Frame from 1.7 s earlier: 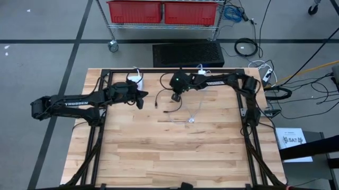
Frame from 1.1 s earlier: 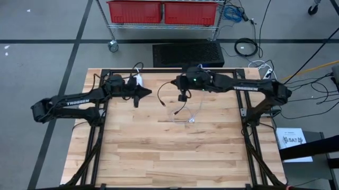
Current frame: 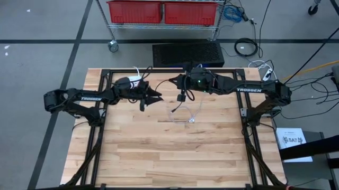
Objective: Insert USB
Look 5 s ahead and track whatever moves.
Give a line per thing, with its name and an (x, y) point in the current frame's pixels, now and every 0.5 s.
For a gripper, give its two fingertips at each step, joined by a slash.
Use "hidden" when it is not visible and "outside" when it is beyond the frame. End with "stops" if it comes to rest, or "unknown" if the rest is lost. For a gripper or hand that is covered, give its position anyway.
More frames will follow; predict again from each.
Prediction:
black USB cable: (170, 92) (169, 90) (161, 88) (151, 86) (148, 84) stops
robot's left gripper: (161, 95)/(161, 99) (161, 95)/(161, 95) (152, 86)/(152, 87) (143, 82)/(143, 83) (137, 80)/(137, 81) (137, 79)/(138, 80) (136, 82)/(137, 83) (135, 81)/(135, 81) stops

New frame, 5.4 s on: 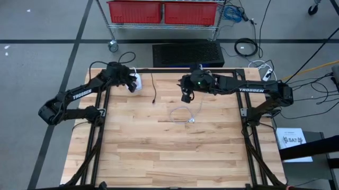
black USB cable: (147, 83) (146, 83) (147, 81) (148, 75) (150, 69) (151, 69) (152, 72) (152, 74) (151, 78) (151, 84) (151, 89)
robot's left gripper: (136, 79)/(136, 79) (135, 81)/(136, 81) (136, 78)/(136, 78) (139, 73)/(139, 73) (148, 70)/(148, 70) (151, 71)/(151, 71) (153, 75)/(153, 75) (153, 76)/(154, 76) (153, 75)/(154, 76) (154, 78)/(154, 82) (151, 85)/(149, 90)
robot's right gripper: (177, 84)/(178, 81) (178, 89)/(179, 87) (177, 88)/(178, 86) (177, 88)/(178, 86) (166, 88)/(170, 83) (155, 86)/(159, 80) (152, 77)/(156, 73) (154, 75)/(155, 74) (154, 77)/(155, 75) (152, 82)/(153, 81) (152, 91)/(152, 90)

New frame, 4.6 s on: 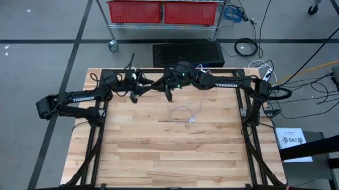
black USB cable: (150, 86) (151, 91) (152, 95) (151, 95) (149, 91) (142, 84) (132, 90) stops
robot's left gripper: (154, 81)/(153, 86) (151, 83)/(149, 88) (154, 87)/(152, 92) (153, 90)/(153, 91) (153, 83)/(153, 84) (150, 75)/(150, 75) (140, 76)/(140, 76) (136, 78)/(137, 78) stops
robot's right gripper: (152, 87)/(152, 86) (153, 91)/(152, 90) (152, 92)/(152, 91) (152, 92)/(152, 91) (156, 91)/(156, 87) (170, 81)/(170, 77) (173, 90)/(174, 87) (171, 94)/(171, 90) stops

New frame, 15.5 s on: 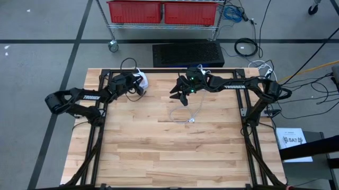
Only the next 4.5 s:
black USB cable: (135, 91) (136, 91) (138, 91) (139, 90) (139, 90) (140, 90) (141, 89) (142, 89) stops
robot's left gripper: (142, 77)/(143, 79) (142, 78)/(144, 79) (144, 76)/(146, 78) (144, 73)/(147, 76) (145, 75)/(145, 75) (145, 74)/(145, 75) (143, 72)/(146, 74) (149, 74)/(150, 75) stops

